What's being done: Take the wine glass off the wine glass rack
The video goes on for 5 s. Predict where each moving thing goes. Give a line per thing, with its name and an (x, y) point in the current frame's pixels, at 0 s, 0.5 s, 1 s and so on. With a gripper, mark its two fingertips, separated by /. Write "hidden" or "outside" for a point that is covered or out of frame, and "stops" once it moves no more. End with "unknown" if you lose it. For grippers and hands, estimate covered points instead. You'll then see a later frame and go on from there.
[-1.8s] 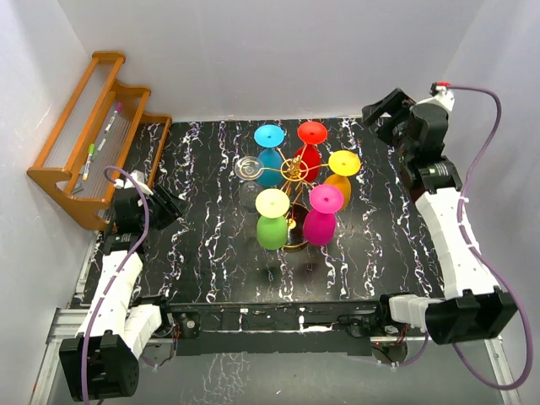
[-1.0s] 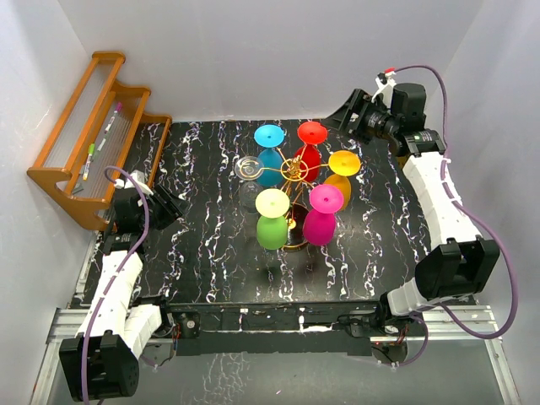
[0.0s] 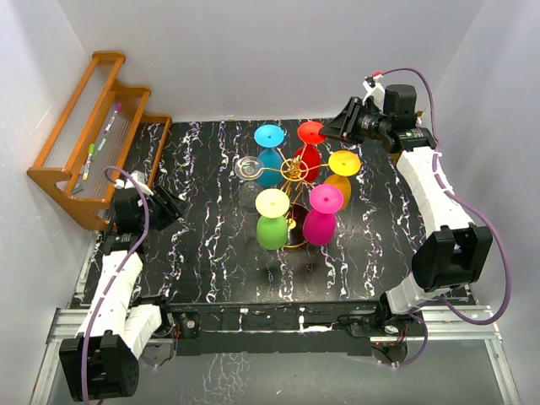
red wine glass: (308, 157) (313, 152) (315, 150) (316, 150) (317, 151) (321, 154) (331, 148) (327, 158) (325, 164) (345, 147) (321, 97)
robot's right gripper: (321, 131)/(324, 133) (321, 126)/(322, 126) (317, 129)/(318, 130) (323, 129)/(324, 130) (321, 132)/(321, 133) (323, 136)/(324, 136) (332, 131)/(333, 131) (325, 136)/(325, 137) (326, 144)/(327, 145) (343, 133)/(345, 134) (318, 96)/(320, 96)

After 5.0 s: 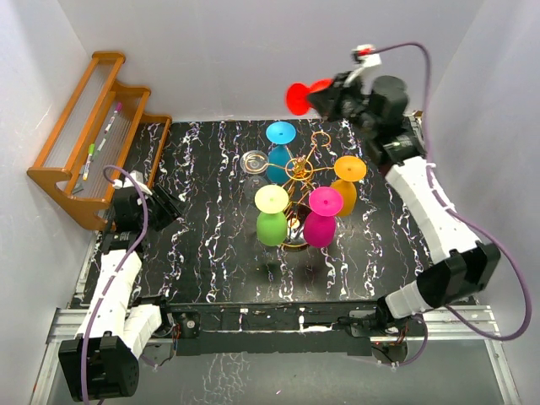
red wine glass: (319, 94) (222, 119) (217, 189) (221, 225) (224, 224) (224, 226) (221, 230) (220, 234) (219, 235) (216, 239) (212, 240)
robot's left gripper: (173, 212)/(185, 204) (120, 172)/(134, 160) (134, 177)/(148, 166) (160, 186)/(173, 176) (166, 201)/(181, 190) (170, 206)/(185, 195) (173, 211)/(189, 197) (177, 227)/(194, 213) (183, 236)/(200, 223) (188, 238)/(204, 228) (195, 242)/(197, 241)
robot's right gripper: (308, 96)/(309, 96) (209, 158)/(210, 156) (215, 249)/(216, 247) (230, 270)/(230, 268) (237, 268)/(237, 266) (233, 270)/(232, 268) (236, 272)/(235, 271) stops

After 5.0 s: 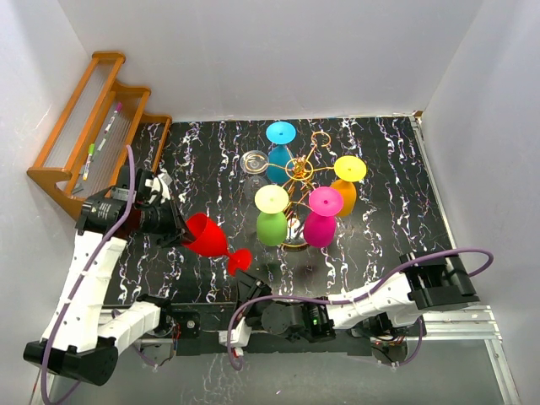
red wine glass: (212, 240) (193, 189) (178, 167) (172, 165) stops
robot's left gripper: (195, 241)/(197, 241) (173, 191)/(175, 190) (163, 168)/(164, 168) (151, 166)/(162, 162) (131, 166)/(147, 157) (120, 201)/(137, 190) (129, 194)/(145, 184) (146, 199)/(161, 191) stops
robot's right gripper: (236, 273)/(234, 272) (240, 279)/(231, 267) (235, 277)/(228, 265) (236, 278)/(228, 265) (213, 276)/(207, 261) (160, 225)/(163, 208) (236, 93)/(255, 76) (378, 92)/(400, 99) (379, 151)/(391, 164) (365, 165)/(371, 175) (362, 169)/(365, 175)

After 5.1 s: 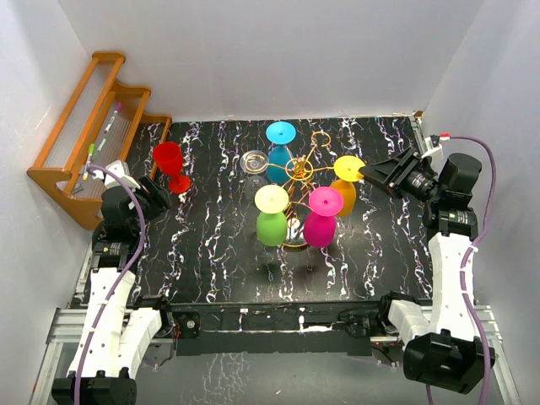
yellow-orange wine glass: (344, 190) (344, 187) (351, 183) (347, 179) (334, 180) (339, 181) (341, 187) (343, 193) (361, 193) (376, 148) (300, 89)
robot's right gripper: (361, 168)/(365, 175) (358, 168)/(360, 171) (363, 164)/(364, 165) (358, 160)/(359, 161) (343, 161)/(344, 162) (348, 165)/(348, 166) (346, 171)/(347, 172) (349, 176)/(350, 177) (366, 173)/(367, 174) (377, 133)/(378, 134) (278, 96)/(279, 94)

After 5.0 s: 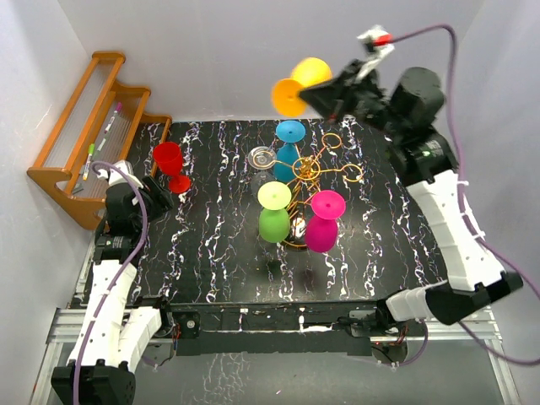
yellow-orange wine glass: (305, 83) (225, 178) (234, 222) (240, 229) (234, 237) (228, 238) (221, 239) (215, 238) (197, 212) (189, 177) (200, 160)
robot's left gripper: (151, 201)/(167, 193) (115, 155)/(133, 141) (161, 194)/(177, 182) (180, 218)/(194, 208) (183, 223)/(197, 212) (186, 234)/(200, 224) (188, 238)/(202, 227) (194, 237)/(195, 237) (172, 212)/(173, 211) (168, 171)/(170, 170) (181, 148)/(183, 148)
robot's right gripper: (298, 92)/(300, 91) (206, 221)/(207, 218) (243, 274)/(242, 272) (247, 269)/(247, 267) (249, 275)/(248, 274) (243, 274)/(243, 273) (238, 272)/(237, 271) (237, 270)/(236, 270) (246, 277)/(237, 270) stops

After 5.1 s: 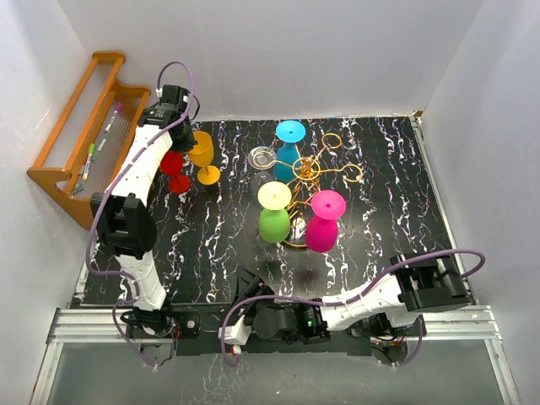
blue wine glass: (288, 155) (288, 155) (288, 155) (288, 155) (288, 155) (288, 155) (288, 155) (288, 155) (288, 155) (293, 152) (299, 148)
robot's left gripper: (184, 150)/(185, 150) (184, 152)/(187, 151) (181, 149)/(187, 147) (139, 161)/(155, 155) (133, 194)/(149, 187) (147, 198)/(162, 192) (153, 197)/(168, 192) (156, 198)/(171, 193) stops
robot's right gripper: (246, 279)/(237, 270) (246, 280)/(237, 270) (246, 279)/(237, 269) (217, 272)/(212, 260) (196, 208)/(204, 191) (300, 58)/(322, 52) (316, 93)/(330, 97) (305, 113)/(314, 116) (291, 126)/(302, 127) (294, 126)/(298, 127) (295, 120)/(296, 120)

